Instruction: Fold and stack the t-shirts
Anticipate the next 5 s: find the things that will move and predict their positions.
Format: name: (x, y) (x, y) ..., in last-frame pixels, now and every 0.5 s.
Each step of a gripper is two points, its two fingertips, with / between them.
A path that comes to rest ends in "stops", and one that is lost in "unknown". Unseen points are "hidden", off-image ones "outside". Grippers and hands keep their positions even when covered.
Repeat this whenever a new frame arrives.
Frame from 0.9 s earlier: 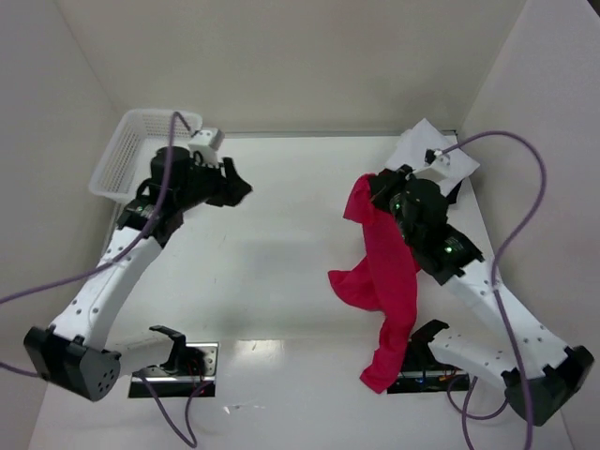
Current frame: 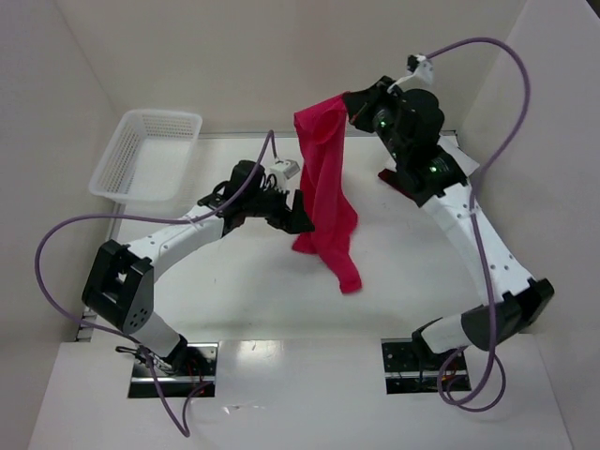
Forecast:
red t-shirt: (327, 188) (330, 185) (332, 183) (319, 179) (292, 177) (308, 252) (308, 244) (311, 241) (311, 241) (311, 241) (306, 239)
left gripper: (314, 227)/(300, 233) (319, 218)/(307, 225) (323, 210)/(315, 217) (278, 189)/(273, 196) (190, 156)/(186, 162) (260, 192)/(255, 194) (260, 181)/(243, 185) (262, 199)/(243, 207) (265, 214)/(245, 220) (256, 209)/(249, 213) (242, 185)/(238, 188)
right gripper: (342, 96)/(345, 101) (345, 105)/(348, 111) (348, 115)/(351, 121) (380, 114)/(382, 120) (437, 104)/(439, 110) (368, 192)/(370, 197) (367, 174)/(369, 180) (361, 167)/(377, 181) (348, 169)/(367, 183) (338, 178)/(356, 188) (334, 175)/(350, 184)

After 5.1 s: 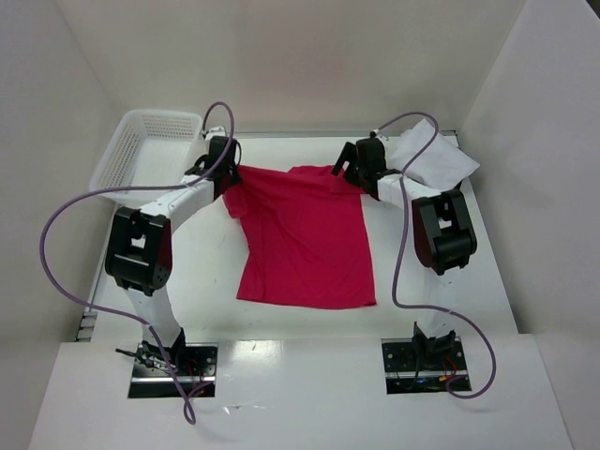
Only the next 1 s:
red t-shirt: (305, 238) (289, 231) (289, 232)
left gripper: (239, 179)/(234, 182) (241, 162)/(235, 166) (250, 188)/(228, 196)
right gripper: (333, 173)/(349, 182) (319, 158)/(340, 167) (300, 156)/(320, 158)

